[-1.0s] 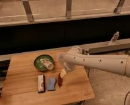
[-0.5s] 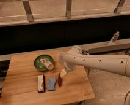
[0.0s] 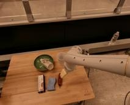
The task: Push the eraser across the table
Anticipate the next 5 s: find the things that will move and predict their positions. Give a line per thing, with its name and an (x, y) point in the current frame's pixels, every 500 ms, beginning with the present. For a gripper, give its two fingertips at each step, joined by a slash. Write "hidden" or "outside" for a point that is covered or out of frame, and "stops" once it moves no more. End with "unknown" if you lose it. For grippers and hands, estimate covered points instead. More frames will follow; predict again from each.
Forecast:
white and black eraser: (41, 84) (41, 84) (41, 84) (41, 84) (41, 84) (41, 84) (41, 84) (41, 84) (41, 84) (40, 84) (36, 85)
robot's right gripper: (62, 77)/(73, 69) (62, 77)/(73, 69) (63, 76)/(72, 70) (66, 74)/(69, 72) (63, 73)/(63, 73) (50, 74)/(50, 73) (49, 74)/(50, 73) (47, 79)/(48, 78) (45, 82)/(46, 81) (44, 83)/(45, 83) (40, 84)/(40, 84)

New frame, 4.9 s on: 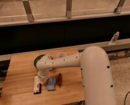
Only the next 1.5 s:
white and black eraser: (37, 85) (30, 86) (27, 87) (26, 87)
robot's right gripper: (41, 84)/(42, 83) (34, 86)/(34, 85) (33, 86)/(33, 86) (30, 81)/(31, 81)

